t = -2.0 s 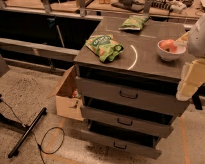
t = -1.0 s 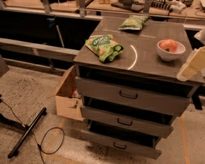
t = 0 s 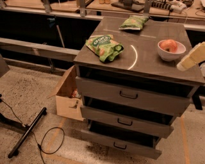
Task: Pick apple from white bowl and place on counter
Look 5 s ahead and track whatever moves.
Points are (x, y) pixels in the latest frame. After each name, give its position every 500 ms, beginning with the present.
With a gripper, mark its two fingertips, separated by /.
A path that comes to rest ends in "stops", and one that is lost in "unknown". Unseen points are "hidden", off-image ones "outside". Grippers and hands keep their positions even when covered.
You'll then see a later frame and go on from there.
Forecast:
robot gripper: (179, 68)/(185, 56) (171, 60)/(176, 51) (165, 49)/(170, 43) (162, 42)/(167, 38) (162, 39)/(167, 36) (162, 42)/(167, 38) (162, 45)/(167, 39) (164, 46)/(168, 41) (166, 46)/(170, 41) (167, 46)/(170, 41) (166, 47)/(168, 42)

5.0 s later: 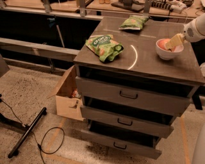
red apple: (167, 46) (167, 46) (167, 46) (167, 47) (167, 47) (167, 47) (167, 45) (160, 39) (154, 33) (147, 30) (142, 32)
robot gripper: (166, 47)/(168, 42) (165, 47)/(168, 42) (164, 47)/(168, 42) (160, 47)/(166, 43) (158, 47)/(165, 43) (158, 47)/(165, 43) (158, 46)/(165, 41) (152, 40)/(158, 35) (146, 34)/(152, 29) (140, 30)/(145, 26) (134, 32)/(140, 28)

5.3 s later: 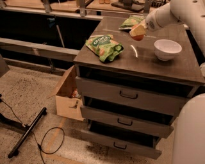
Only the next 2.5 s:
red apple: (138, 33) (134, 36) (132, 39) (130, 41) (130, 44) (131, 46)
robot gripper: (131, 34)/(136, 29) (127, 37)/(132, 33) (125, 41)/(130, 36) (122, 45)/(129, 36) (123, 45)/(129, 34) (127, 38)/(134, 29)

